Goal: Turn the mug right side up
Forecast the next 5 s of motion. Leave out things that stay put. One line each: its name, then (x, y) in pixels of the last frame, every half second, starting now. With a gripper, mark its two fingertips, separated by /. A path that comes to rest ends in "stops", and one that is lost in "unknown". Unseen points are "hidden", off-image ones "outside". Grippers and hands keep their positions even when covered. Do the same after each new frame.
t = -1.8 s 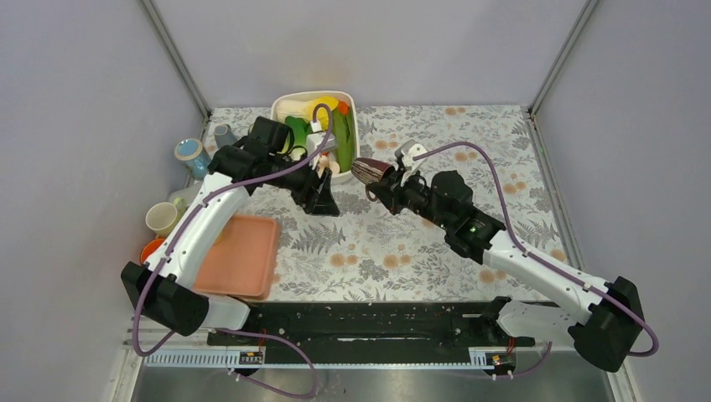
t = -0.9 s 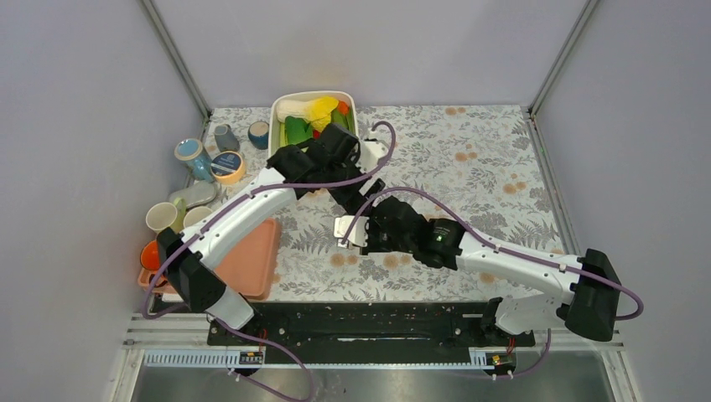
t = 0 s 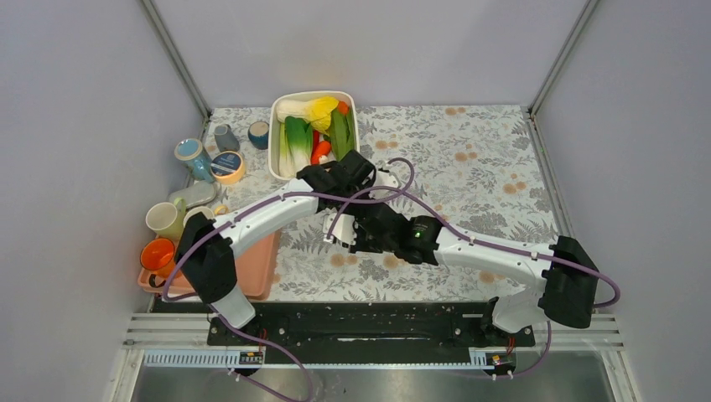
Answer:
dark brown striped mug: hidden (322, 217) (275, 212) (253, 220) stops
large blue mug with yellow interior: (193, 158) (193, 158) (193, 158) (193, 158) (193, 158) (193, 158) (193, 158) (193, 158) (198, 158) (211, 160) (222, 160)
tape roll with blue label: (228, 167) (228, 167) hidden (228, 167) (228, 167) (228, 167) (228, 167) (228, 167) (232, 167) (245, 169) (254, 170)
robot's left gripper: (357, 216)/(357, 217) (341, 223)/(342, 224) (265, 195)/(266, 195) (244, 221)/(245, 221) (238, 210)/(250, 214) (203, 158)/(228, 159) (188, 172)/(215, 166) (193, 170)/(207, 166) (195, 168)/(201, 166) (208, 171)/(213, 169) (213, 167)/(218, 166)
robot's right gripper: (360, 236)/(361, 229) (361, 249)/(364, 232) (362, 260)/(368, 233) (363, 261)/(371, 233) (365, 261)/(374, 233) (366, 259)/(378, 227) (375, 245)/(393, 218) (369, 240)/(387, 213) (363, 239)/(381, 212) (362, 232)/(382, 206) (362, 228)/(384, 206)

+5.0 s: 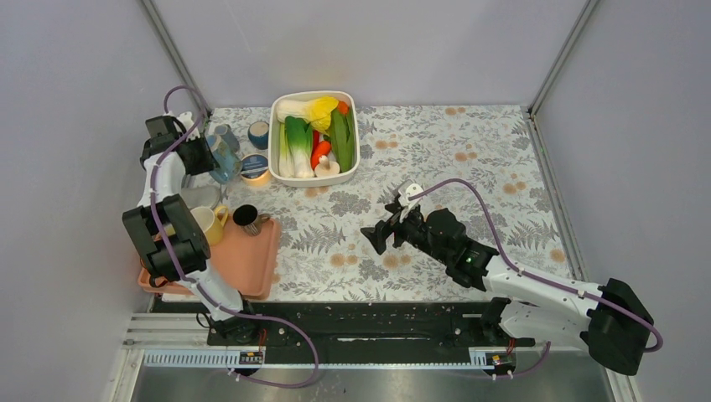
large blue mug with yellow interior: (222, 160) (245, 151) (294, 151) (323, 154) (341, 152) (361, 160) (367, 203) (358, 217) stops
robot's left gripper: (213, 167)/(218, 165) (231, 157)/(236, 155) (283, 160)/(287, 160) (311, 165)/(315, 165) (328, 169)/(332, 169) (326, 176)/(338, 179) (326, 151)/(345, 165) (351, 176)/(367, 197) (345, 182)/(356, 200) (349, 186)/(360, 203) (356, 179)/(369, 199)
robot's right gripper: (362, 228)/(384, 206) (358, 210)/(383, 201) (342, 192)/(360, 193) (339, 163)/(350, 169) (338, 159)/(343, 164) (351, 161)/(353, 160) (354, 227)/(355, 224) (351, 233)/(351, 229) (358, 235)/(358, 231) (360, 241)/(360, 237) (354, 235)/(354, 232)

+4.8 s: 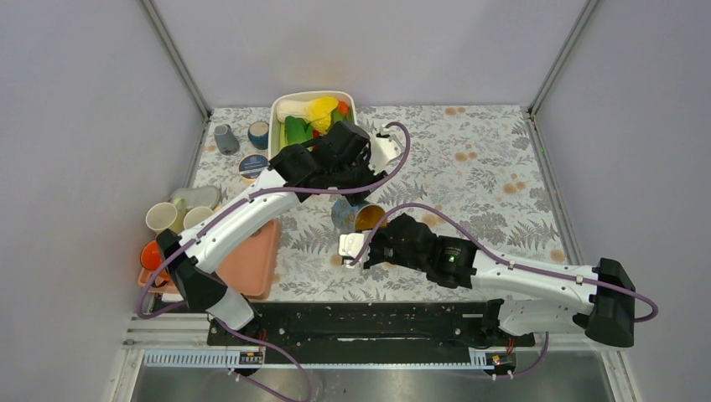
large blue mug with yellow interior: (358, 217) (368, 214) (374, 213) hidden hidden hidden (345, 228) (295, 236) (239, 248) (210, 258) (199, 255)
robot's left gripper: (357, 176)/(368, 195) (360, 183)/(372, 208) (358, 179)/(371, 205) (366, 197)/(367, 200) (363, 215)/(364, 218) (355, 219)/(356, 222) (339, 219)/(341, 222) (298, 203)/(300, 205) (221, 238)/(225, 239) (186, 252)/(189, 253) (177, 260)/(180, 260)
robot's right gripper: (354, 235)/(354, 231) (358, 228)/(358, 224) (366, 223)/(366, 220) (360, 228)/(361, 224) (360, 243)/(360, 239) (357, 246)/(357, 230) (360, 246)/(363, 222) (368, 249)/(375, 224) (385, 228)/(408, 204) (393, 222)/(420, 201) (392, 223)/(419, 201)

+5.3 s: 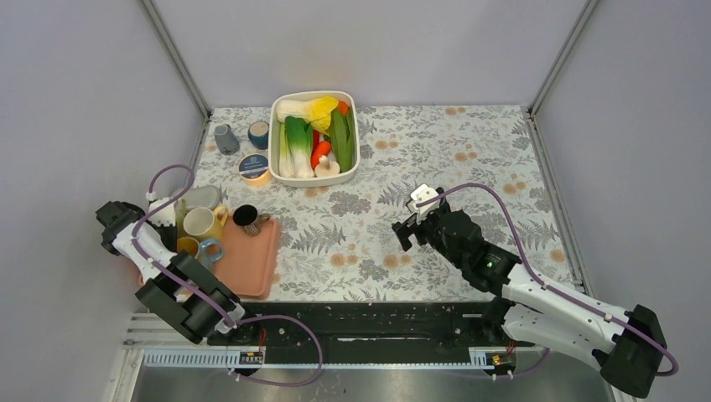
small grey mug: (226, 139) (226, 139) (226, 139) (226, 139) (226, 139) (227, 141) (227, 141) (228, 142) (231, 142) (243, 135) (269, 118)
robot's left gripper: (174, 260)/(177, 259) (170, 259)/(184, 259) (169, 240)/(187, 241) (206, 171)/(230, 174) (211, 134)/(241, 130) (213, 138)/(240, 133) (218, 140)/(236, 136) (218, 140)/(235, 138) (218, 139)/(236, 136) (234, 132)/(252, 130) (254, 110)/(272, 108)
robot's right gripper: (393, 223)/(419, 201) (393, 223)/(419, 201) (393, 225)/(419, 203) (395, 218)/(424, 201) (388, 197)/(419, 185) (390, 197)/(420, 185) (394, 194)/(425, 182) (394, 183)/(426, 172) (380, 185)/(411, 173) (359, 183)/(389, 174) (311, 136)/(331, 137)

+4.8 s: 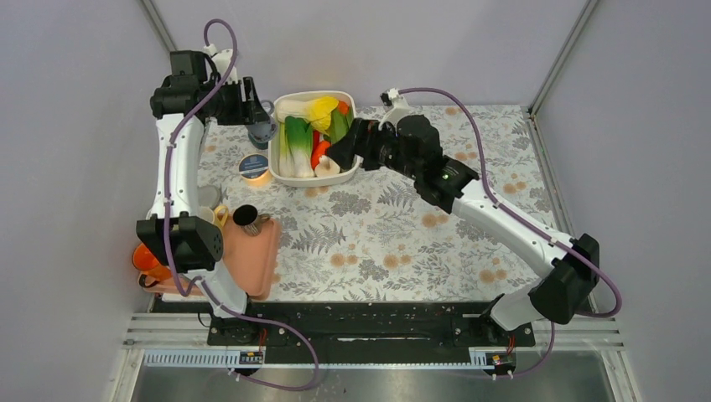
small grey mug: (261, 123) (285, 108) (299, 107) (311, 119) (323, 147) (331, 170) (334, 180) (335, 179) (336, 171) (342, 170) (355, 173)
robot's left gripper: (249, 119)/(267, 117) (272, 104)/(287, 100) (296, 107)/(307, 101) (304, 120)/(314, 113) (315, 149)/(325, 150) (327, 170)/(334, 169) (331, 183)/(339, 179) (336, 186)/(343, 177) (340, 173)/(343, 162) (343, 179)/(350, 165) (340, 174)/(350, 163)
robot's right gripper: (326, 150)/(352, 148) (301, 125)/(314, 125) (298, 121)/(302, 121) (309, 132)/(310, 132) (331, 166)/(332, 164) (338, 186)/(338, 184) (337, 197)/(340, 194) (334, 191)/(340, 188) (330, 176)/(333, 174) (334, 178)/(337, 177) (345, 179)/(348, 178)

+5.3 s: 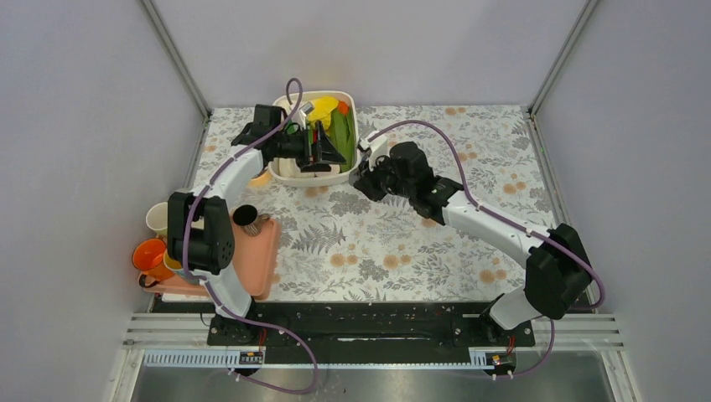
small grey mug: (363, 174) (363, 191) hidden hidden (349, 246) (349, 244) (296, 227) (245, 239) (229, 258) stops
robot's left gripper: (332, 168)/(346, 161) (314, 160)/(334, 165) (320, 181)/(339, 195) (324, 182)/(341, 197) (348, 218)/(355, 241) (349, 228)/(349, 233) (306, 212)/(306, 213) (229, 248)/(230, 248) (220, 252)/(226, 257) (215, 231)/(230, 245) (212, 155)/(240, 161)
robot's right gripper: (355, 184)/(357, 182) (353, 247)/(353, 244) (355, 264)/(350, 249) (357, 251)/(357, 221) (407, 228)/(429, 218) (408, 226)/(431, 218) (407, 224)/(429, 216) (401, 225)/(422, 217) stops

